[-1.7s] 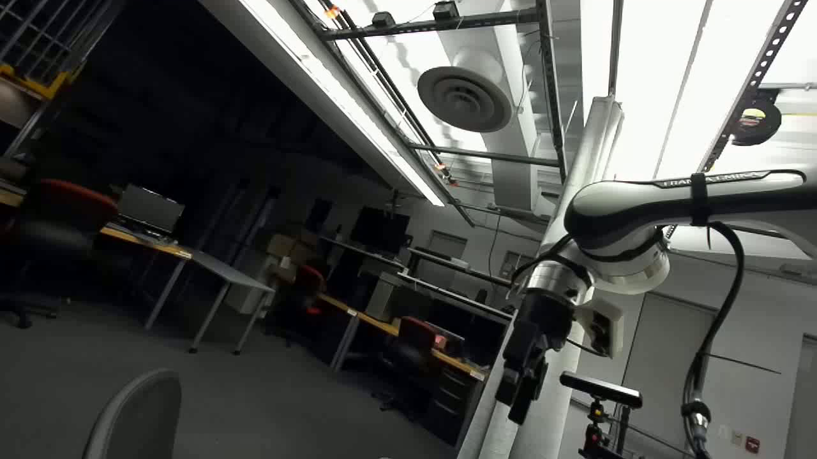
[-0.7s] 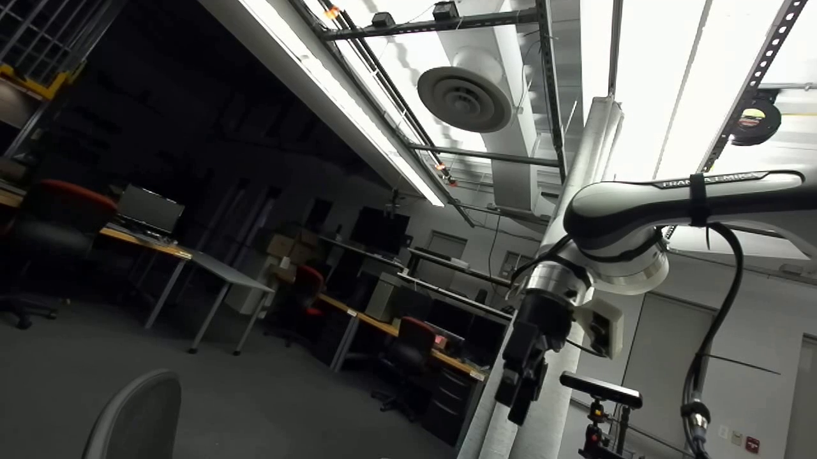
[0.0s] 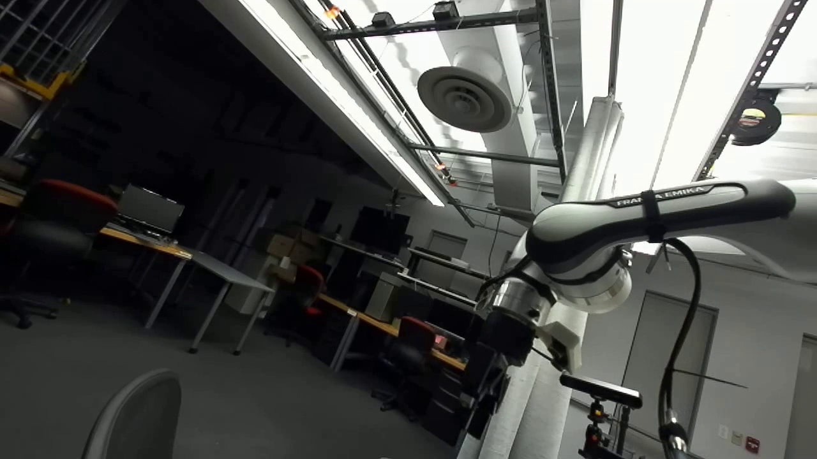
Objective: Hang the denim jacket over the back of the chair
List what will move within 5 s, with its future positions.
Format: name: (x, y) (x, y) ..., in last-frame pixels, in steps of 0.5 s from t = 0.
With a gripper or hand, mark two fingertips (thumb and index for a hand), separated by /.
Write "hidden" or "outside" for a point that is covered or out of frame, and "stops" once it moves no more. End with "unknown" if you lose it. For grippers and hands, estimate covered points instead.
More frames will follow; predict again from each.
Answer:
gripper: (475, 435)/(460, 427) outside outside outside outside outside outside outside outside stops

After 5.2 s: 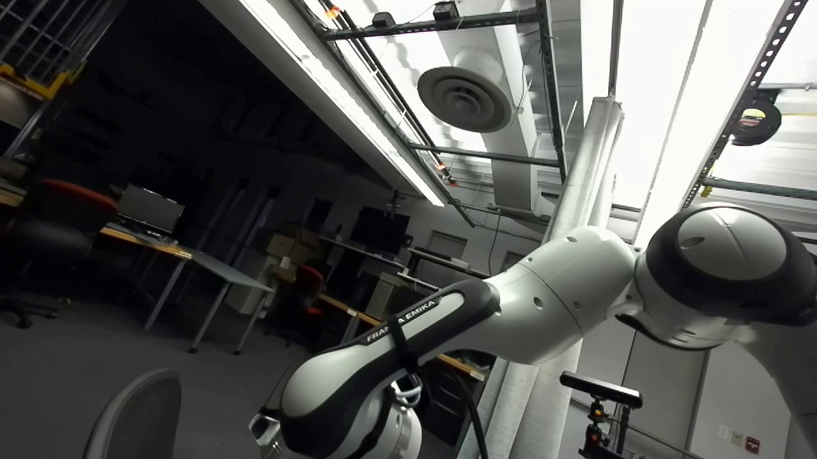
blue denim jacket: hidden hidden hidden hidden (156, 431) (120, 406) (93, 391) (82, 378) (79, 363) (77, 347) (74, 337)
gripper: outside outside outside outside (145, 403)/(141, 405) (91, 337)/(86, 339) (11, 306)/(4, 308) outside outside outside outside

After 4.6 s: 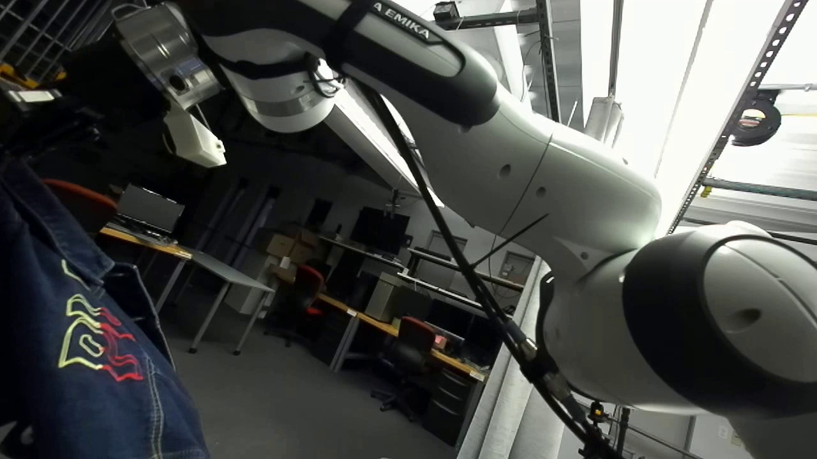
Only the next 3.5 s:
blue denim jacket: (77, 344) (73, 335) (70, 325) (70, 316) (73, 356) (115, 419) (107, 425) (110, 425)
human hand: outside outside (711, 244)/(698, 261) (729, 265)/(714, 260) outside outside outside outside
gripper: outside outside outside outside outside outside (14, 152)/outside (77, 163)/(39, 163)

